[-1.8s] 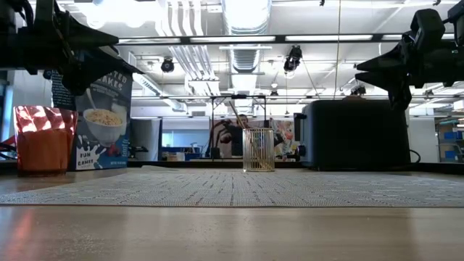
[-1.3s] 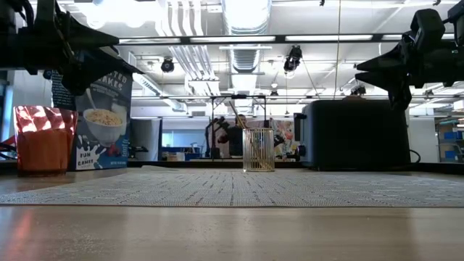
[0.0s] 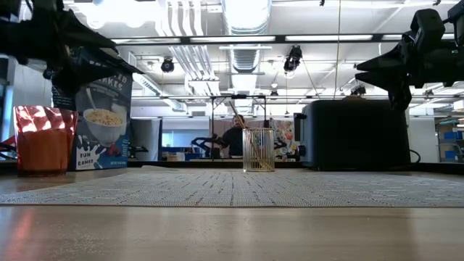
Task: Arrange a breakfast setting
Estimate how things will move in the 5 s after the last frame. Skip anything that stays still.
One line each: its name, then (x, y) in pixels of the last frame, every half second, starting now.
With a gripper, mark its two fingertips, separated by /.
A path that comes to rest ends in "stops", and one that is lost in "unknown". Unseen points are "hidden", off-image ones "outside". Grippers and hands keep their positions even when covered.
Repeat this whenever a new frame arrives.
orange-red bowl: hidden hidden hidden hidden hidden hidden hidden hidden hidden (45, 69) (162, 86)
robot's left gripper: (118, 72)/(116, 48) (105, 88)/(108, 62) (84, 84)/(86, 48) (6, 58)/(2, 0) outside outside outside outside outside (16, 26)/(16, 26) (149, 77)/(149, 77)

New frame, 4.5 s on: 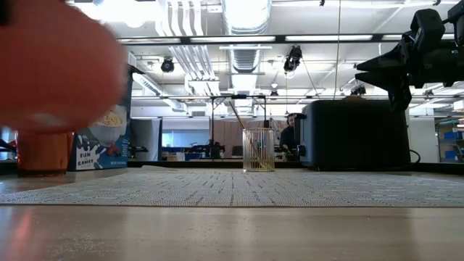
orange-red bowl: (45, 69) (162, 86) (203, 120) (207, 145) (208, 148) stops
robot's left gripper: (16, 26)/(16, 26) (149, 77)/(149, 77) (180, 121)/(180, 121) (191, 143)/(191, 143) (197, 136)/(189, 139) (119, 73)/(89, 69) outside outside outside outside outside

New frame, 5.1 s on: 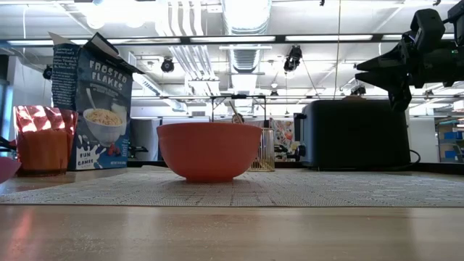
pink plate: (3, 169) (22, 76) (127, 16) (260, 25) (340, 59) (340, 113) (336, 142) (328, 169) stops
robot's left gripper: outside outside outside outside (315, 54)/(315, 54) (327, 107)/(327, 107) (336, 135)/(337, 135) (330, 141)/(337, 143) (298, 78)/(302, 80) (206, 47)/(202, 54) (114, 77)/(107, 75)

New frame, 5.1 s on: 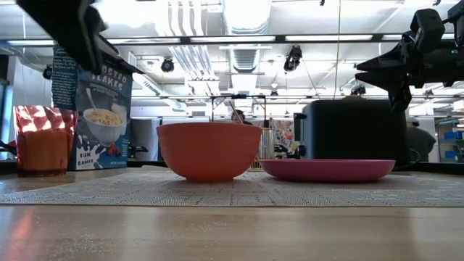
translucent red cup of juice: (44, 140) (44, 140) (44, 140) (44, 140) (44, 140) (46, 140) (49, 140) (49, 140) (49, 140) (89, 129) (130, 118)
robot's left gripper: (100, 76)/(93, 72) (60, 87)/(64, 82) (44, 99)/(47, 101) (44, 114)/(44, 117) (43, 122)/(43, 124) (59, 110)/(59, 110) (59, 110)/(59, 110) (56, 112)/(57, 113) (56, 115)/(56, 116) (63, 109)/(63, 109) (118, 87)/(118, 87)

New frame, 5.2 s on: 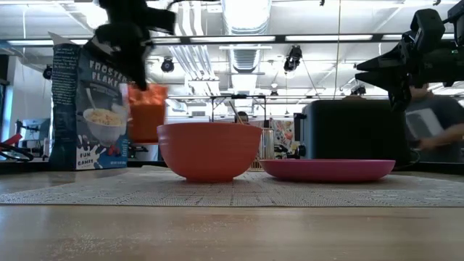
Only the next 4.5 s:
translucent red cup of juice: (146, 113) (206, 115) (231, 118) (233, 123) (229, 129) (226, 134) (225, 137) (224, 140) (221, 141) (220, 141)
robot's left gripper: (147, 90)/(147, 90) (199, 93)/(199, 93) (217, 98)/(217, 98) (218, 102)/(217, 102) (214, 107)/(213, 107) (212, 116)/(212, 116) (214, 116)/(213, 116) (217, 115)/(213, 116) (215, 102)/(210, 103) (178, 96)/(177, 96)

